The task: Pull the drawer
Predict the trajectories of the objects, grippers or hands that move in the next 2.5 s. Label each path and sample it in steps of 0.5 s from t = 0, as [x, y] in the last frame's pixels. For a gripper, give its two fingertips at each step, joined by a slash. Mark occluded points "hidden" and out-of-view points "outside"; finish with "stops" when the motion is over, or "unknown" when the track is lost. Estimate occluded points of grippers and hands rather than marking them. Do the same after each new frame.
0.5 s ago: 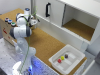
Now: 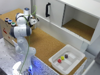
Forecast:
wooden drawer with black handle: [23, 28] [23, 28] [23, 28] [24, 29] [26, 30] [28, 32]
gripper: [27, 24]/[27, 24] [26, 25]/[26, 25] [27, 26]/[27, 26] [29, 27]/[29, 28] [32, 29]/[32, 29] [34, 30]/[34, 30]

